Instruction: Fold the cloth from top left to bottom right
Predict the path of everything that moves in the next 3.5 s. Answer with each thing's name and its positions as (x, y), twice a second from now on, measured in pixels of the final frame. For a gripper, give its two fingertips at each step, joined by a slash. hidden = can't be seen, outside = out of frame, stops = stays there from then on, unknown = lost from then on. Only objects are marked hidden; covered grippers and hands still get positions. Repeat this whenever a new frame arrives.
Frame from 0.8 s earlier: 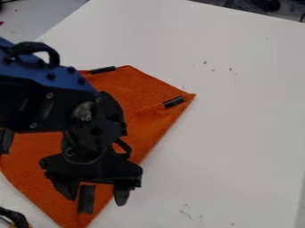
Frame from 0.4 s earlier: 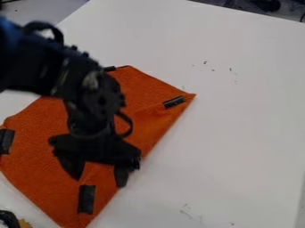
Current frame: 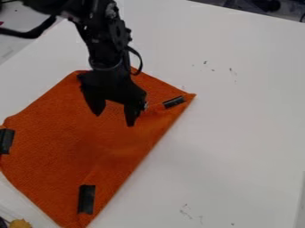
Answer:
orange cloth with black tape: (87, 137) (87, 137) (87, 137) (88, 135) (89, 124) (86, 115) (85, 116) (87, 134)
black robot gripper: (98, 116)/(130, 126) (97, 85)/(124, 96) (96, 54)/(119, 66) (95, 61)/(113, 70) (106, 63)/(112, 66) (98, 52)/(103, 54) (97, 69)/(102, 71) (107, 129)/(113, 130)

